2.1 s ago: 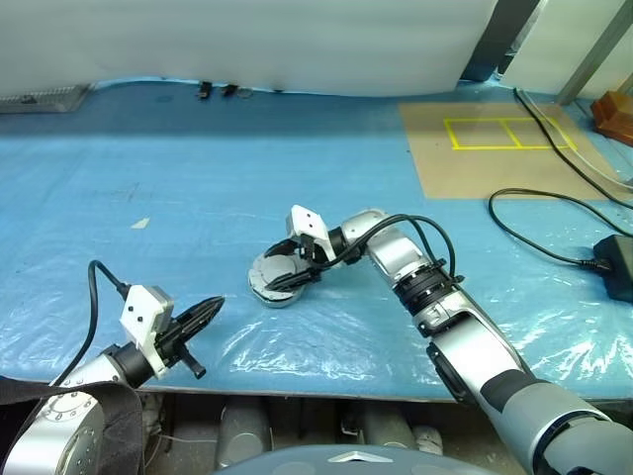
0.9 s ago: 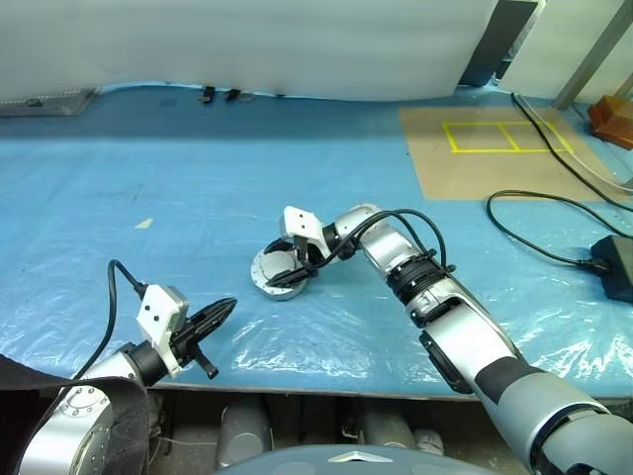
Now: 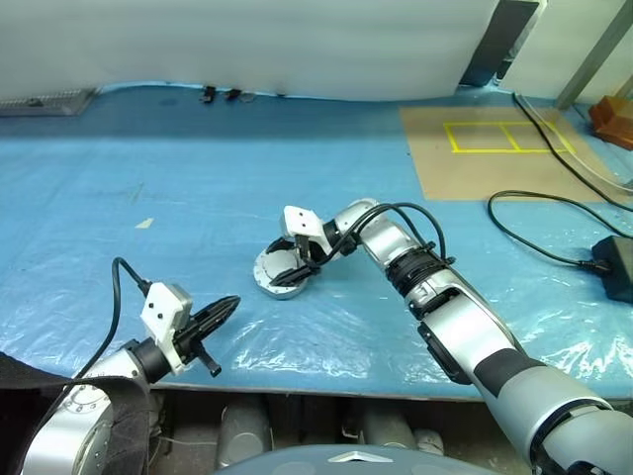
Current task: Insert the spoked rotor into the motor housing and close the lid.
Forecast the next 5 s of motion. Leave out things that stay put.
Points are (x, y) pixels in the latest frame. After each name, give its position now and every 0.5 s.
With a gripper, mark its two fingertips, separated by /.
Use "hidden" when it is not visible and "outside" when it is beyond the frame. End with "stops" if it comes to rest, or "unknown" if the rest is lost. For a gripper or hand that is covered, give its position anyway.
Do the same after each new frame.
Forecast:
round silver lid: (281, 268) (280, 265) (281, 265) (282, 265) (283, 265) (282, 267) (280, 266) (277, 264) (274, 264) (268, 263) (253, 254)
round silver motor housing: (282, 274) (281, 271) (282, 271) (283, 271) (284, 271) (283, 273) (281, 272) (277, 270) (275, 270) (269, 269) (254, 258)
left gripper: (237, 296)/(241, 299) (249, 271)/(253, 273) (270, 262)/(274, 265) (274, 261)/(278, 264) (277, 260)/(281, 263) (280, 268)/(284, 271) (278, 269)/(282, 272) (275, 266)/(278, 269) (272, 265)/(275, 268) (259, 255)/(262, 259) (237, 236)/(240, 241)
right gripper: (266, 252)/(270, 284) (265, 249)/(268, 281) (265, 249)/(267, 282) (272, 240)/(271, 272) (286, 219)/(279, 250) (303, 249)/(292, 265) (297, 268)/(291, 271) (292, 271)/(288, 267) (289, 274)/(286, 267) (286, 275)/(283, 269) (275, 266)/(270, 260)

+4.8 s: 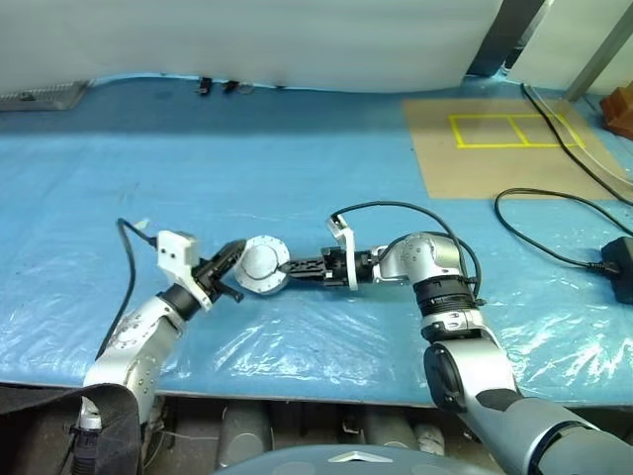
round silver lid: (262, 262) (240, 241) (229, 225) (229, 223) (229, 220) (210, 210) (157, 203) (113, 228) (112, 230) (111, 233) (107, 237)
round silver motor housing: (263, 267) (241, 244) (230, 228) (230, 227) (230, 225) (211, 215) (159, 209) (116, 233) (114, 235) (113, 238) (109, 242)
left gripper: (243, 239)/(246, 244) (228, 230)/(231, 237) (221, 222)/(224, 232) (222, 215)/(225, 228) (223, 208)/(226, 224) (199, 201)/(202, 216) (140, 198)/(147, 212) (99, 221)/(107, 234) (103, 214)/(129, 220) (107, 208)/(151, 206) (165, 218)/(208, 229)
right gripper: (283, 273)/(278, 267) (264, 256)/(258, 249) (253, 243)/(246, 235) (254, 239)/(247, 231) (254, 236)/(248, 227) (260, 218)/(251, 205) (264, 199)/(252, 183) (260, 187)/(249, 171) (269, 199)/(257, 196) (278, 210)/(264, 221) (298, 225)/(283, 249)

